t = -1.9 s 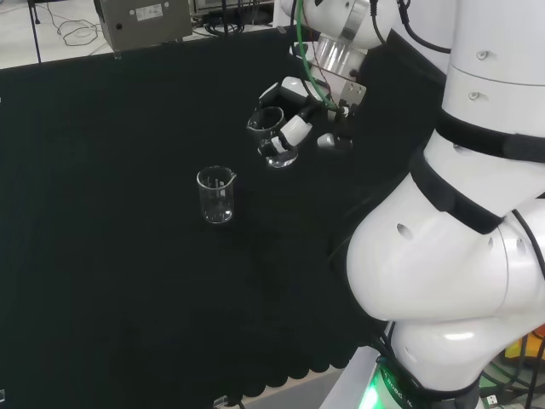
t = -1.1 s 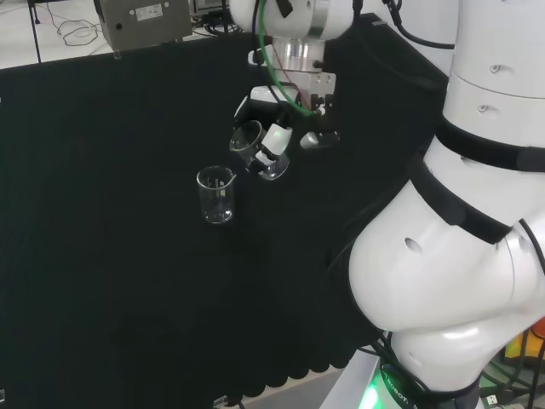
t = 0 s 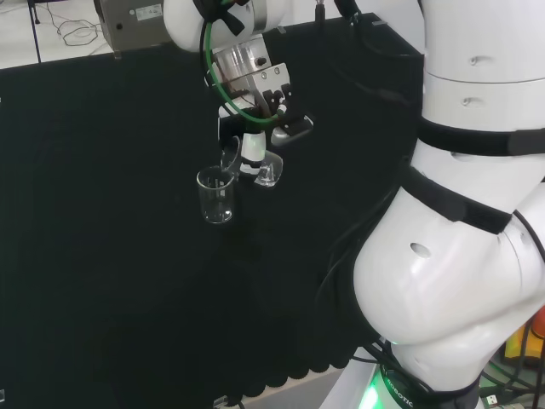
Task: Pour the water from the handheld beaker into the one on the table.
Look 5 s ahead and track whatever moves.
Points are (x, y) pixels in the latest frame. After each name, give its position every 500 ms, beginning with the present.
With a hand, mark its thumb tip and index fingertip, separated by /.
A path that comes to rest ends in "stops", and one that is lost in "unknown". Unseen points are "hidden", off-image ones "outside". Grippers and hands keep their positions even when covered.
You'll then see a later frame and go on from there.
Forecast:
clear glass beaker: (251, 163) (253, 161) (254, 160) (252, 159) (250, 159) (249, 159) (245, 159) (245, 158) (243, 158) (240, 158) (238, 158)
white and black robot hand: (245, 181)/(225, 148) (248, 179)/(227, 149) (248, 177)/(227, 149) (245, 177)/(226, 150) (244, 177)/(224, 151) (242, 176)/(223, 152) (239, 176)/(221, 153) (238, 176)/(220, 152) (235, 176)/(219, 152) (232, 178)/(217, 153) (228, 179)/(215, 153)

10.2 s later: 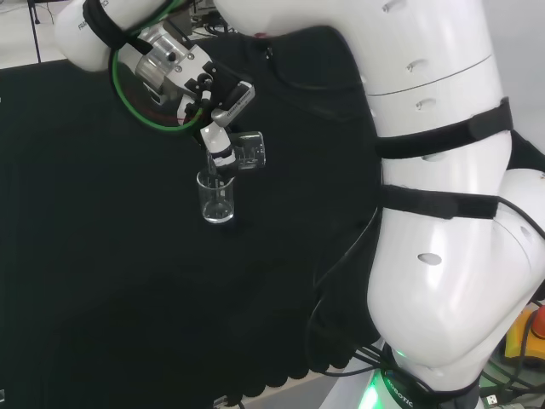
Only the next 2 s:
clear glass beaker: (236, 152) (237, 149) (238, 147) (241, 140) (250, 131)
white and black robot hand: (229, 174)/(213, 147) (231, 172)/(212, 144) (232, 169)/(211, 141) (237, 161)/(214, 128) (246, 152)/(224, 116)

